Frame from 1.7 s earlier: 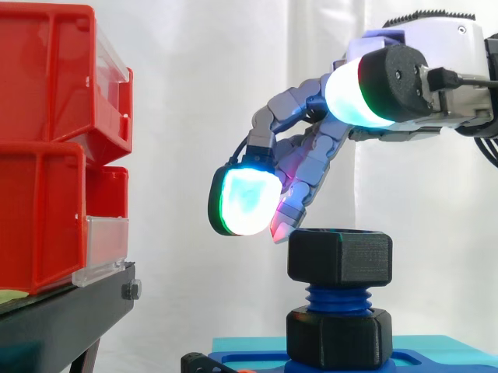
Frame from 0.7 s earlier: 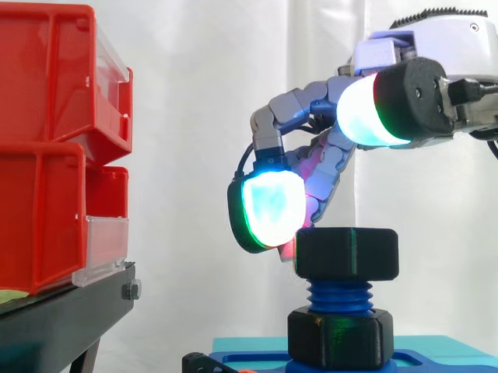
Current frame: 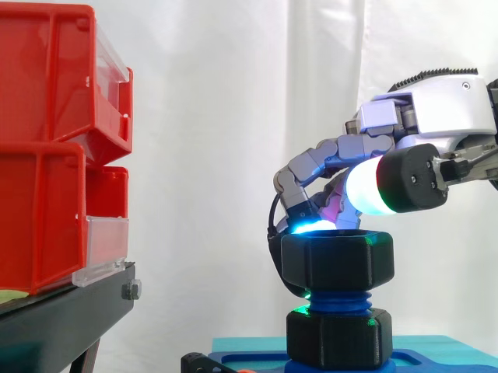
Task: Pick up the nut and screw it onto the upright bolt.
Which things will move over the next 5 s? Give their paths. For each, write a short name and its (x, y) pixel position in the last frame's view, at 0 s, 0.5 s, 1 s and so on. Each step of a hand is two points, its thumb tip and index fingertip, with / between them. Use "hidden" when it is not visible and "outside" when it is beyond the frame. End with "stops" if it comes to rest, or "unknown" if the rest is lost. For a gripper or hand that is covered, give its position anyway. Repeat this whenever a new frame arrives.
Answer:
black hex nut: (338, 260) (338, 260) (338, 260) (338, 260) (339, 261) (341, 261) (339, 266) (336, 270) stops
five-fingered robot hand: (348, 188)/(317, 289) (337, 118)/(277, 230) (332, 79)/(249, 207) (342, 93)/(249, 234) (348, 118)/(259, 246) (354, 142)/(270, 259) (357, 158)/(301, 266) (349, 123)/(326, 235) (333, 74)/(278, 198) (325, 79)/(236, 222) (331, 110)/(238, 257)

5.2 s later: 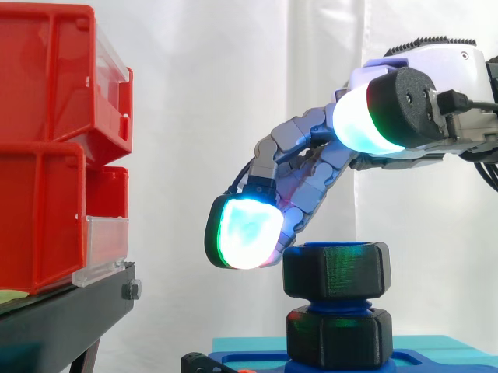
five-fingered robot hand: (335, 120)/(243, 266) (343, 142)/(275, 274) (351, 164)/(308, 281) (352, 155)/(323, 264) (344, 134)/(284, 255) (343, 143)/(257, 274) (345, 139)/(258, 277) (350, 155)/(283, 281) (355, 173)/(317, 284) (351, 136)/(270, 261) (347, 106)/(231, 247)

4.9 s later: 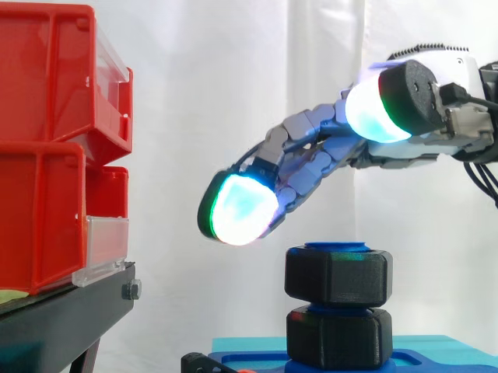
five-fingered robot hand: (348, 107)/(232, 242) (346, 103)/(226, 268) (348, 115)/(251, 287) (350, 140)/(271, 288) (352, 157)/(292, 286) (352, 140)/(315, 264) (352, 123)/(315, 256) (346, 101)/(285, 242) (331, 100)/(229, 239) (320, 131)/(215, 271) (320, 155)/(232, 298)

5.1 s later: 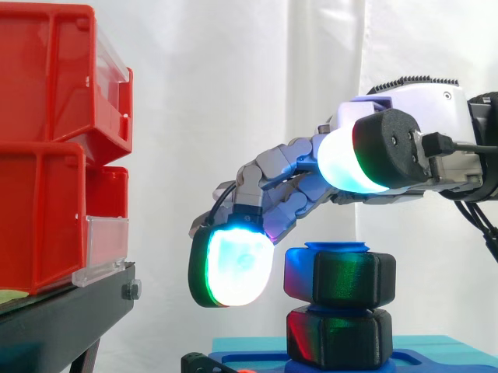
five-fingered robot hand: (320, 159)/(235, 303) (321, 163)/(260, 302) (329, 168)/(272, 297) (332, 153)/(277, 267) (325, 106)/(256, 219) (317, 117)/(222, 237) (328, 154)/(226, 283) (331, 172)/(257, 302) (330, 175)/(276, 301) (331, 176)/(289, 296) (335, 176)/(314, 281)

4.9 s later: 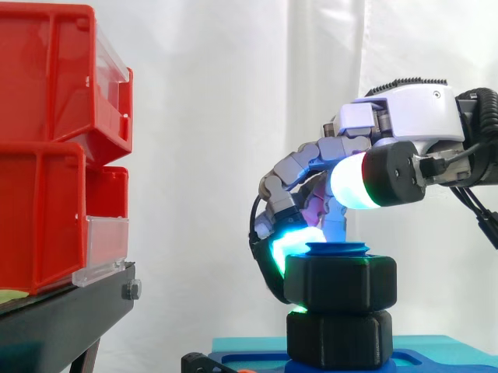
five-fingered robot hand: (333, 183)/(310, 291) (344, 148)/(331, 241) (333, 128)/(278, 240) (318, 127)/(245, 248) (320, 134)/(245, 265) (328, 146)/(260, 280) (333, 154)/(275, 283) (338, 163)/(291, 287) (340, 149)/(296, 274) (339, 101)/(284, 237) (338, 104)/(257, 244)

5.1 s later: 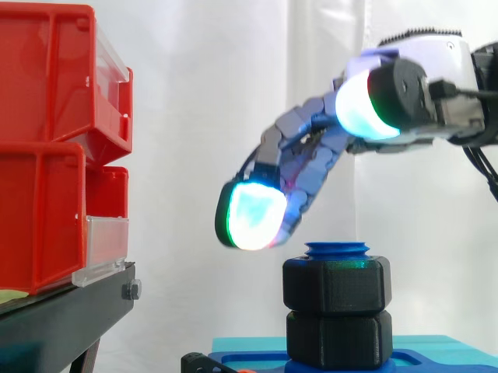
five-fingered robot hand: (338, 107)/(251, 247) (360, 131)/(260, 287) (361, 135)/(282, 279) (361, 140)/(303, 271) (362, 145)/(325, 263) (349, 70)/(277, 205) (352, 82)/(252, 228) (355, 98)/(246, 239) (359, 114)/(241, 250) (363, 131)/(235, 260) (374, 160)/(243, 286)

